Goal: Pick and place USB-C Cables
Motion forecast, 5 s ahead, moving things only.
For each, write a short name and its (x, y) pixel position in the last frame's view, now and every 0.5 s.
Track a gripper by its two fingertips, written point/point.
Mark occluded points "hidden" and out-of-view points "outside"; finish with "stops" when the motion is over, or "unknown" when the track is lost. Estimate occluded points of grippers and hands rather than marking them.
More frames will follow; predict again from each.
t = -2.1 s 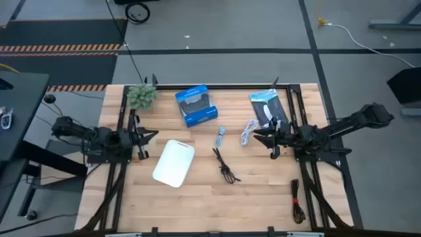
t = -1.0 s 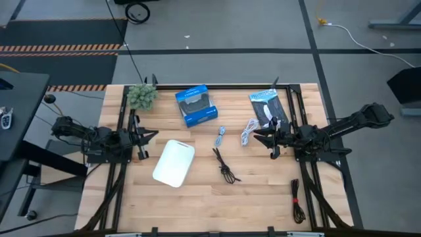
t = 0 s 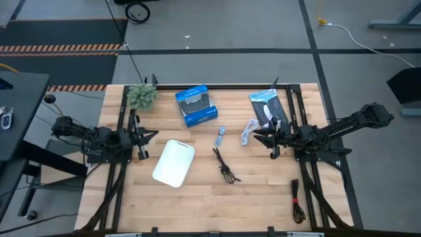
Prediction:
bundled black cable: (226, 168) (226, 168) (226, 168) (226, 168) (226, 168) (226, 168) (226, 168) (226, 168) (226, 167) (223, 156) (191, 153)
robot's left gripper: (159, 131)/(159, 132) (158, 135)/(158, 135) (167, 138)/(167, 138) (185, 146)/(185, 147) (202, 153)/(203, 157) (218, 154)/(217, 162) (227, 159)/(223, 169) (228, 164)/(224, 174) (226, 165)/(222, 172) (223, 154)/(222, 160) (192, 149)/(196, 154)

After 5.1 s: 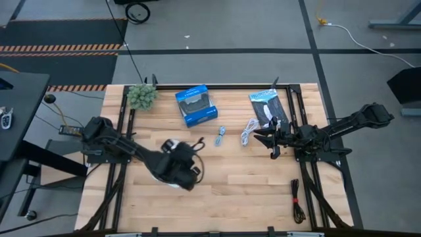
bundled black cable: (186, 153) (176, 158) (174, 160) stops
robot's left gripper: (187, 151)/(192, 155) (175, 156)/(181, 159) (178, 157)/(182, 161) (174, 156)/(182, 164) (169, 163)/(174, 168) (172, 160)/(175, 163) (208, 143)/(212, 148) (220, 133)/(225, 138) (216, 131)/(223, 138) (220, 135)/(221, 136) (218, 146)/(218, 147)

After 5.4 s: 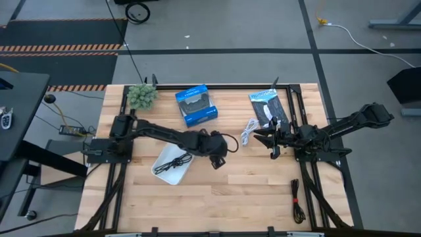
robot's left gripper: (215, 145)/(219, 153) (214, 140)/(218, 146) (216, 146)/(217, 148) (212, 153)/(213, 155) (178, 152)/(180, 153) (169, 151)/(171, 152) (172, 153)/(174, 154) (175, 150)/(177, 152) (173, 144)/(175, 146) (173, 153)/(175, 155) (175, 153)/(177, 154)

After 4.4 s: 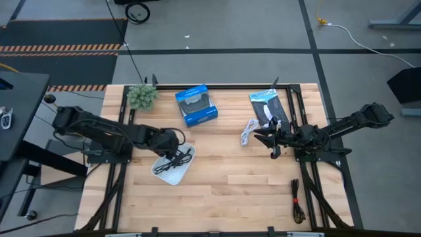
robot's left gripper: (174, 154)/(176, 155) (174, 153)/(176, 154) (175, 154)/(177, 156) (176, 153)/(180, 156) (183, 143)/(188, 147) (201, 137)/(207, 142) (228, 130)/(233, 135) (242, 129)/(249, 138) (243, 125)/(251, 135) (242, 129)/(248, 136) (242, 129)/(244, 132)

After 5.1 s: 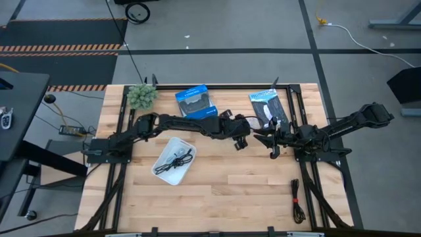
bundled white cable: (249, 128) hidden (206, 142) (186, 147) (174, 153) (172, 155) stops
robot's left gripper: (239, 127)/(241, 130) (218, 131)/(219, 135) (204, 144)/(205, 148) (173, 144)/(176, 148) (165, 159)/(169, 162) (173, 160)/(175, 162) (170, 157)/(177, 164) (175, 152)/(181, 159) (215, 158)/(216, 167) (230, 145)/(230, 155) (223, 157)/(219, 165)

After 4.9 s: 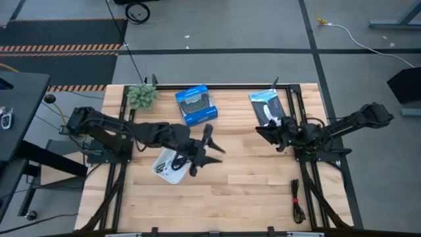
black cable with red tie: (297, 202) (297, 202) (297, 202) (297, 202) (297, 202) (297, 202) (297, 203) (299, 205) (291, 208) (274, 201) (266, 189)
robot's left gripper: (226, 153)/(222, 162) (217, 155)/(213, 163) (210, 160)/(206, 168) (205, 152)/(201, 161) (192, 147)/(190, 157) (190, 144)/(188, 154) (190, 145)/(188, 154) (190, 145)/(188, 154) (190, 145)/(188, 154) (190, 145)/(188, 154) (206, 140)/(206, 152)
robot's right gripper: (257, 130)/(256, 128) (246, 143)/(246, 140) (253, 165)/(255, 162) (279, 192)/(282, 189) (297, 186)/(299, 182) (297, 186)/(302, 180) (296, 187)/(302, 180) (298, 186)/(302, 183) (291, 190)/(292, 190) (271, 186)/(271, 186) (262, 171)/(262, 171)

